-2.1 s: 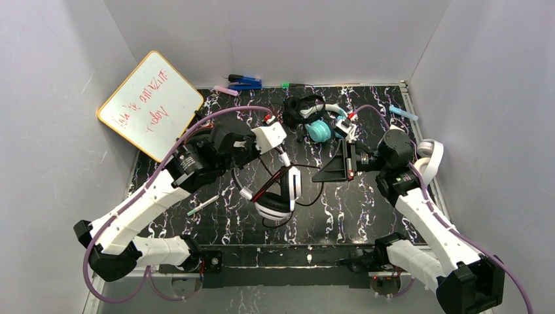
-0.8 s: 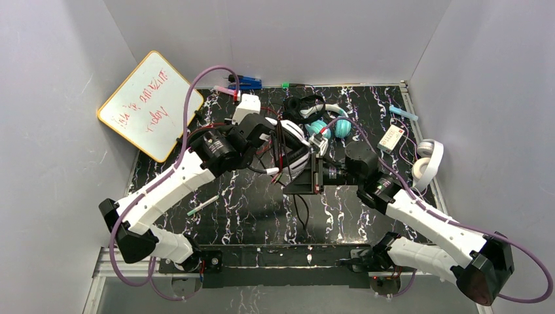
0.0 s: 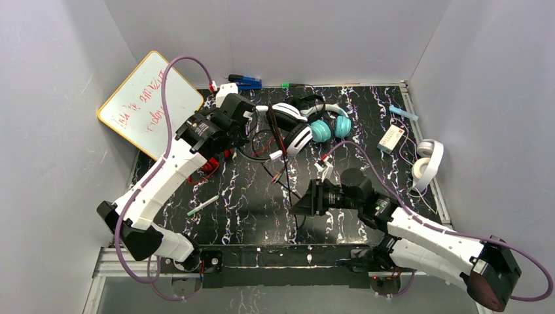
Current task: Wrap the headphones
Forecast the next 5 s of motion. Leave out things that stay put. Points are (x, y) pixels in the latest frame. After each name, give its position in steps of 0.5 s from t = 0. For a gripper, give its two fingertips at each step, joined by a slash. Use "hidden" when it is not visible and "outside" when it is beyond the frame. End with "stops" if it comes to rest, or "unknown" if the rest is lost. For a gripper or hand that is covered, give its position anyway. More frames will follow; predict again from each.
white and black wired headphones: (282, 133) (286, 129) (288, 127) (284, 148) (279, 169) (273, 191) (261, 204) (258, 199) (262, 195) (267, 180) (267, 154)
robot's left gripper: (235, 137)/(237, 137) (241, 135)/(244, 135) (243, 133)/(245, 133) (245, 124)/(248, 124) (249, 145)/(252, 146) (245, 166)/(247, 168) (230, 178)/(231, 180) (228, 170)/(229, 172) (233, 170)/(234, 172) (230, 160)/(232, 161) (220, 142)/(222, 142)
robot's right gripper: (288, 210)/(292, 209) (289, 215)/(297, 202) (286, 216)/(293, 203) (293, 211)/(293, 211) (297, 203)/(297, 203) (308, 184)/(308, 184) (308, 174)/(308, 174) (307, 166)/(307, 166) (292, 145)/(292, 145) (286, 160)/(286, 160) (288, 163)/(288, 164)

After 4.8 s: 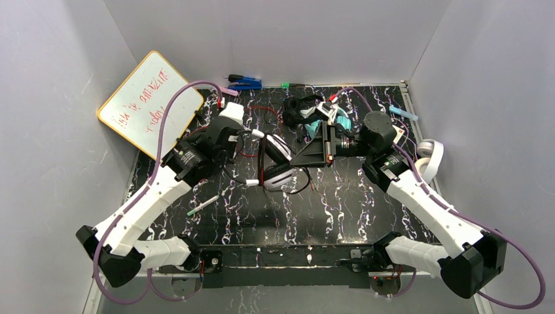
white and black wired headphones: (267, 162) (267, 138) (277, 136) (287, 134) (293, 128) (296, 122) (300, 118) (301, 117) (301, 117) (303, 119) (296, 115)
robot's left gripper: (221, 145)/(224, 146) (219, 136)/(221, 137) (229, 137)/(232, 136) (244, 136)/(247, 136) (250, 141)/(252, 141) (254, 129)/(256, 129) (257, 128)/(259, 127) (257, 128)/(260, 127) (259, 128)/(261, 128) (260, 130)/(263, 130) (251, 124)/(254, 123)
robot's right gripper: (289, 162)/(289, 163) (283, 172)/(283, 173) (287, 193)/(288, 193) (293, 201)/(297, 201) (295, 201)/(301, 194) (295, 205)/(301, 193) (284, 214)/(289, 198) (270, 215)/(274, 206) (271, 204)/(271, 204) (296, 183)/(296, 183) (297, 194)/(297, 194)

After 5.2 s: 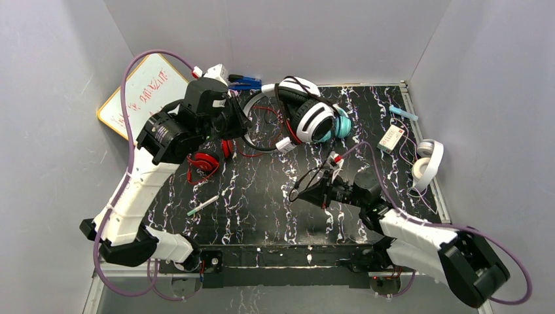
white and black wired headphones: (293, 114) (291, 120) (294, 127) (290, 126) (287, 160) (265, 200) (250, 213) (250, 209) (259, 213) (267, 219) (268, 222)
robot's left gripper: (249, 125)/(251, 124) (246, 128)/(249, 128) (250, 135)/(252, 135) (245, 133)/(248, 132) (250, 151)/(252, 152) (240, 173)/(241, 175) (227, 177)/(228, 179) (224, 174)/(226, 176) (234, 177)/(236, 179) (246, 187)/(247, 189) (245, 192)/(246, 194)
robot's right gripper: (298, 194)/(298, 194) (309, 188)/(309, 188) (318, 175)/(318, 175) (316, 196)/(316, 196) (318, 193)/(318, 193) (322, 158)/(322, 158) (318, 141)/(318, 141) (316, 133)/(316, 133) (315, 114)/(315, 114) (319, 106)/(319, 106) (314, 86)/(314, 86)

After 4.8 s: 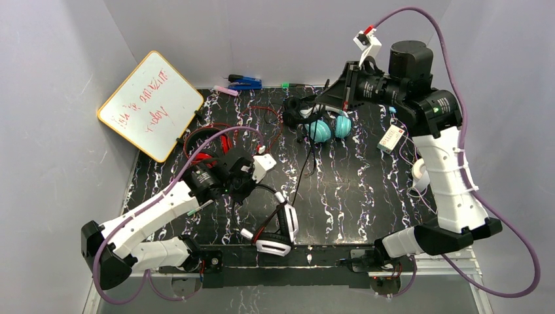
white and black wired headphones: (269, 223) (267, 220) (275, 191) (266, 151) (249, 121) (228, 95) (226, 91) (251, 102) (269, 140) (276, 187) (281, 193)
robot's left gripper: (247, 192)/(249, 194) (242, 190)/(244, 192) (239, 173)/(241, 175) (230, 159)/(232, 159) (216, 135)/(218, 134) (198, 113)/(199, 112) (201, 116)/(202, 114) (217, 113)/(218, 111) (254, 140)/(256, 141) (253, 172)/(254, 174) (255, 170)/(257, 172)
robot's right gripper: (316, 99)/(316, 99) (313, 80)/(313, 80) (311, 77)/(311, 77) (313, 89)/(313, 89) (323, 137)/(323, 137) (324, 174)/(324, 174) (321, 175)/(321, 175) (327, 163)/(327, 163) (330, 151)/(330, 151) (333, 144)/(333, 144) (326, 141)/(326, 141)

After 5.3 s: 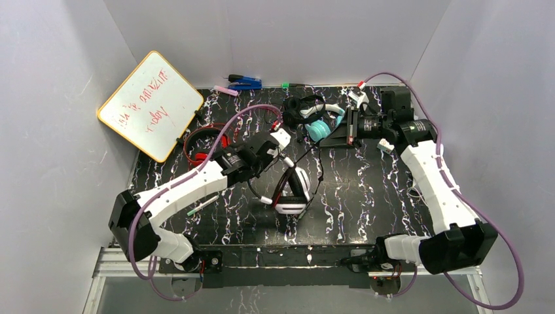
white and black wired headphones: (285, 186) (290, 159) (290, 149) (291, 137) (291, 125) (293, 123) (294, 122) (295, 121) (295, 120) (296, 131) (295, 159)
robot's left gripper: (252, 159)/(254, 161) (246, 146)/(249, 147) (249, 153)/(252, 153) (245, 148)/(248, 148) (242, 132)/(245, 132) (243, 131)/(246, 131) (244, 131)/(247, 131) (248, 133)/(250, 132) (246, 133)/(249, 133) (250, 137)/(253, 137) (257, 153)/(260, 154)
robot's right gripper: (320, 144)/(320, 144) (304, 158)/(304, 158) (295, 178)/(295, 178) (296, 179)/(298, 179) (300, 177)/(311, 172) (305, 203)/(315, 195) (306, 206)/(315, 202) (299, 209)/(306, 207) (298, 196)/(301, 195) (302, 191)/(302, 191) (306, 176)/(306, 176)

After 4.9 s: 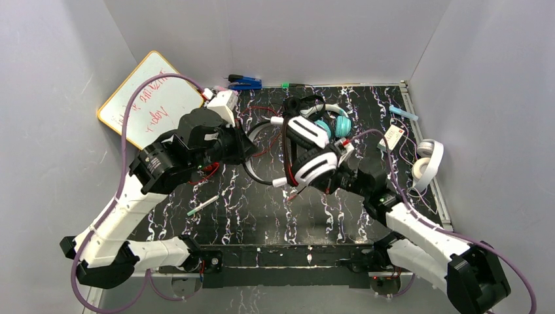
white and black wired headphones: (297, 152) (286, 192) (266, 204) (270, 199) (288, 186) (296, 183) (298, 182) (308, 180) (310, 179) (319, 180) (323, 183)
robot's left gripper: (255, 148)/(258, 149) (255, 171)/(256, 173) (241, 165)/(242, 167) (250, 157)/(250, 160) (254, 157)/(256, 159) (257, 170)/(259, 171) (259, 174)/(262, 174) (277, 179)/(279, 180) (278, 179)/(281, 179) (291, 179)/(293, 179) (294, 178)/(297, 178)
robot's right gripper: (305, 179)/(305, 179) (304, 166)/(304, 166) (309, 178)/(309, 178) (302, 184)/(302, 184) (298, 176)/(298, 176) (288, 180)/(288, 180) (287, 179)/(287, 179) (297, 171)/(297, 171) (299, 171)/(299, 171) (298, 186)/(305, 185) (309, 204)/(321, 203)

